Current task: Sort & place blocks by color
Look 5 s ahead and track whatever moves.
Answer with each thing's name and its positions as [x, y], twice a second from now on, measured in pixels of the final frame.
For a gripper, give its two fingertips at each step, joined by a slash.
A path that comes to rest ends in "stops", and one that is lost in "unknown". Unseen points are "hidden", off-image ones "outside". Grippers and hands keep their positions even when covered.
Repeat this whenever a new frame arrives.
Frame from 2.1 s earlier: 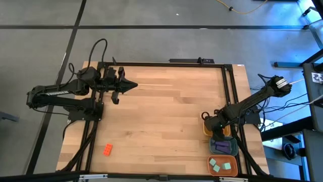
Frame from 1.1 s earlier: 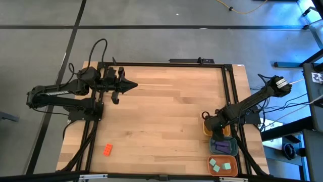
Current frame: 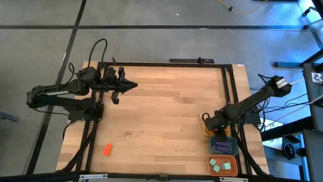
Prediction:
robot's right gripper: [217, 134]/[217, 128] [217, 133]/[216, 127] [216, 133]/[216, 127] [220, 131]/[219, 124] [196, 117]/[197, 112] [193, 90]/[192, 85] [193, 92]/[193, 89] [193, 93]/[193, 93] stops

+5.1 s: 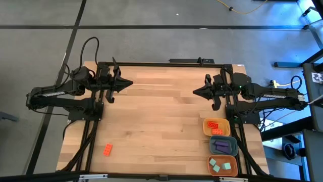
robot's left gripper: [133, 82]/[133, 82] [133, 82]/[133, 82] [133, 82]/[133, 82] [133, 82]/[133, 82] [133, 77]/[133, 83] [134, 88]/[135, 93] [118, 126]/[123, 129] [105, 151]/[112, 153] [105, 148]/[112, 151] stops
robot's right gripper: [193, 92]/[193, 92] [193, 92]/[193, 92] [193, 92]/[193, 92] [193, 92]/[193, 92] [193, 92]/[193, 92] [193, 92]/[193, 92] [193, 96]/[193, 96] [194, 99]/[194, 99] stops

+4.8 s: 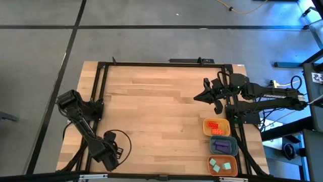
red-orange toy brick: hidden hidden [107, 150] hidden hidden hidden hidden hidden hidden hidden [130, 127]
robot's left gripper: [104, 144]/[111, 147] [104, 145]/[109, 148] [102, 141]/[108, 144] [106, 146]/[112, 149] [106, 146]/[112, 148] [104, 147]/[110, 149] [106, 146]/[112, 148] [107, 146]/[113, 148] [107, 147]/[113, 150] [106, 151]/[110, 152] [121, 140]/[124, 142]

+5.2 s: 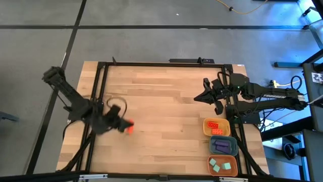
red-orange toy brick: [130, 127] [135, 88] [137, 89] [140, 89] [147, 90] [163, 91] [174, 92] [174, 92] [182, 90] [196, 87] [208, 84]
robot's left gripper: [131, 124]/[133, 126] [137, 85]/[138, 88] [138, 84]/[138, 88] [140, 85]/[140, 89] [149, 87]/[149, 90] [168, 90]/[167, 94] [177, 89]/[177, 93] [177, 88]/[177, 93] [177, 86]/[177, 93] [157, 79]/[158, 87] [141, 80]/[141, 87]
robot's right gripper: [194, 100]/[194, 100] [194, 98]/[194, 98] [193, 95]/[193, 95] [193, 95]/[193, 95] [187, 98]/[185, 90] [173, 101]/[172, 92] [171, 101]/[171, 92] [171, 98]/[171, 94] [172, 99]/[171, 95] [187, 96]/[187, 91] [203, 90]/[202, 86]

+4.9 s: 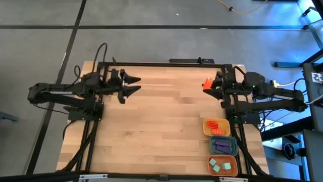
red-orange toy brick: [207, 84] [208, 84] [205, 102] [210, 119] hidden hidden hidden hidden hidden [212, 126] [212, 126]
robot's left gripper: [141, 79]/[142, 86] [141, 87]/[141, 87] [141, 86]/[141, 86] [141, 86]/[141, 86] [141, 86]/[141, 86] [141, 86]/[141, 86] [141, 86]/[141, 86] [134, 83]/[134, 83] [134, 84]/[134, 84] [134, 85]/[134, 85] [128, 93]/[128, 93]
robot's right gripper: [203, 90]/[202, 86] [203, 90]/[202, 86] [200, 105]/[200, 101] [221, 135]/[222, 131] [218, 131]/[219, 127] [216, 131]/[217, 125] [219, 131]/[220, 123] [210, 126]/[211, 120] [194, 95]/[194, 89] [196, 95]/[196, 95] [197, 97]/[197, 97]

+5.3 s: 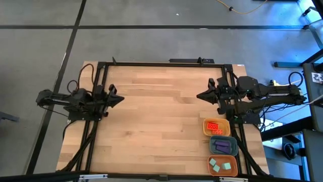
robot's left gripper: [125, 98]/[125, 98] [128, 106]/[128, 106] stops
robot's right gripper: [197, 97]/[197, 97] [197, 95]/[197, 95] [200, 97]/[200, 97] [215, 93]/[215, 93] [226, 90]/[226, 90] [220, 93]/[220, 93] [208, 102]/[208, 102] [203, 103]/[203, 103] [202, 106]/[202, 106] stops

